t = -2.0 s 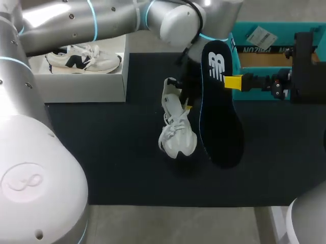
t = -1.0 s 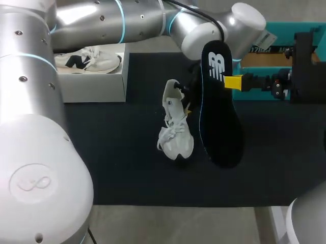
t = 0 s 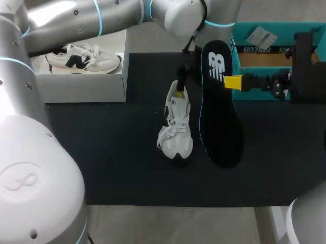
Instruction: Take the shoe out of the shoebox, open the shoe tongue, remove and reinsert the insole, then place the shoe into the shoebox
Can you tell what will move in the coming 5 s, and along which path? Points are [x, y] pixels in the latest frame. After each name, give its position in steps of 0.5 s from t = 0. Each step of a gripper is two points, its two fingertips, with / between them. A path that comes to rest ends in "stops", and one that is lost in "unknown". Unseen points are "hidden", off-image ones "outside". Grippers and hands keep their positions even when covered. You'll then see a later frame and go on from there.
black and blue insole: [221, 106] [221, 106] [225, 102] [231, 91] [241, 68] [247, 54] [254, 47] [262, 33] [256, 23] [239, 26] [229, 28]
left gripper: [180, 98]/[210, 100] [183, 82]/[216, 79] [186, 70]/[212, 64] [187, 61]/[209, 53] [188, 56]/[207, 46] [189, 51]/[206, 40] [196, 45]/[208, 28] [206, 43]/[214, 21] [216, 45]/[223, 24] [221, 47]/[228, 24] [224, 42]/[228, 29]
right gripper: [224, 82]/[225, 84] [225, 81]/[226, 84] [231, 76]/[232, 79] [238, 65]/[239, 68] [250, 42]/[251, 46] [257, 28]/[258, 32] [264, 21]/[264, 25] [269, 9]/[269, 12] [261, 0]/[261, 2] [243, 1]/[243, 5] [232, 2]/[233, 7]

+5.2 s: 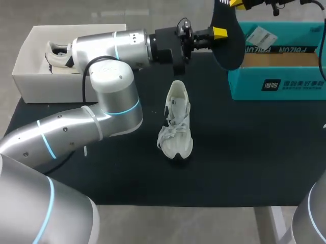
black and blue insole: [227, 29] [225, 27] [216, 24] [209, 22] [207, 24] [206, 16] [206, 12] [205, 16] [206, 23] [207, 27] [208, 30]
left gripper: [225, 38]/[227, 34] [223, 37]/[225, 33] [214, 32]/[216, 28] [207, 28]/[209, 25] [205, 29]/[207, 25] [205, 22]/[206, 17] [204, 17]/[205, 10] [204, 14]/[204, 12] [203, 13]/[206, 18] [204, 15]/[205, 16] [204, 15]/[205, 15]
right gripper: [230, 3]/[231, 7] [232, 0]/[234, 9] [238, 0]/[238, 18] [246, 11]/[247, 34] [255, 18]/[254, 41] stops

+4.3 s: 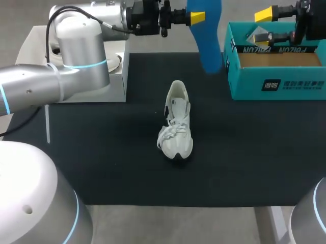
black and blue insole: [206, 26] [208, 29] [210, 32] [213, 34] [216, 36] [219, 38] [217, 40] [216, 41] [216, 43] [215, 44] [208, 42]
left gripper: [204, 15]/[205, 17] [204, 15]/[205, 15] [205, 15]/[206, 14] [208, 18]/[209, 16] [212, 20]/[213, 19] [214, 23]/[216, 21] [212, 23]/[214, 21] [211, 25]/[213, 23] [211, 26]/[212, 24] [209, 28]/[211, 26] [203, 25]/[205, 23]
right gripper: [254, 17]/[253, 40] [254, 17]/[253, 40] [254, 17]/[253, 39] [249, 10]/[255, 33] [243, 3]/[257, 26] [227, 3]/[254, 20] [207, 18]/[242, 21] [202, 20]/[238, 19] [198, 20]/[236, 17] [196, 20]/[234, 16] [207, 21]/[241, 24]

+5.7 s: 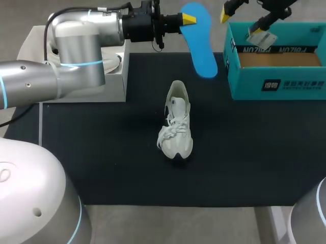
black and blue insole: [199, 39] [198, 38] [198, 38] [198, 37] [197, 36] [196, 33] [194, 28] [194, 25] [193, 22] [196, 20] [200, 26]
left gripper: [195, 22]/[196, 20] [194, 21]/[196, 19] [194, 20]/[196, 18] [194, 19]/[196, 17] [194, 20]/[195, 19] [193, 20]/[194, 20] [192, 20]/[193, 22] [192, 21]/[193, 25] [193, 20]/[193, 25] [196, 21]/[194, 26] [200, 28]/[198, 31]
right gripper: [222, 22]/[250, 35] [228, 25]/[246, 41] [233, 29]/[242, 48] [239, 33]/[238, 55] stops

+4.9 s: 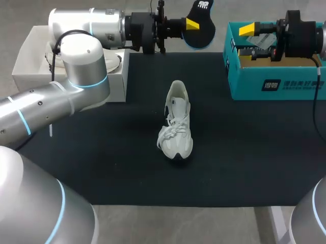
black and blue insole: [199, 25] [204, 32] [213, 30] [219, 28] [219, 32] [220, 31] [220, 31] [219, 24] [210, 23] [210, 23] [203, 30]
left gripper: [199, 26]/[198, 30] [203, 34]/[202, 37] [213, 34]/[211, 37] [219, 33]/[217, 36] [218, 35]/[215, 44] [192, 33]/[185, 55] [146, 44]/[134, 64] [121, 47]/[105, 69] stops
right gripper: [239, 32]/[238, 54] [234, 26]/[235, 48] [225, 26]/[227, 43] [220, 29]/[222, 41] [220, 35]/[221, 38] [222, 35]/[223, 38] [222, 35]/[223, 38] [221, 28]/[222, 31] [212, 29]/[213, 32] [212, 28]/[213, 32] [204, 39]/[205, 41]

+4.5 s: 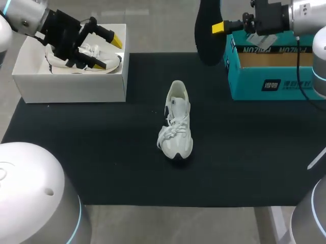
black and blue insole: [210, 23] [203, 30] [196, 37] [191, 47] [188, 55] [186, 62] [189, 57] [188, 63] [183, 57] [174, 55] [169, 60]
right gripper: [212, 28]/[213, 32] [204, 39]/[205, 41] [195, 49]/[196, 51] [190, 59]/[191, 61] [187, 66]/[188, 68] [186, 73]/[187, 75] [189, 68]/[190, 70] [187, 74]/[188, 76] [183, 69]/[184, 71] [174, 66]/[175, 68] [169, 71]/[170, 73]

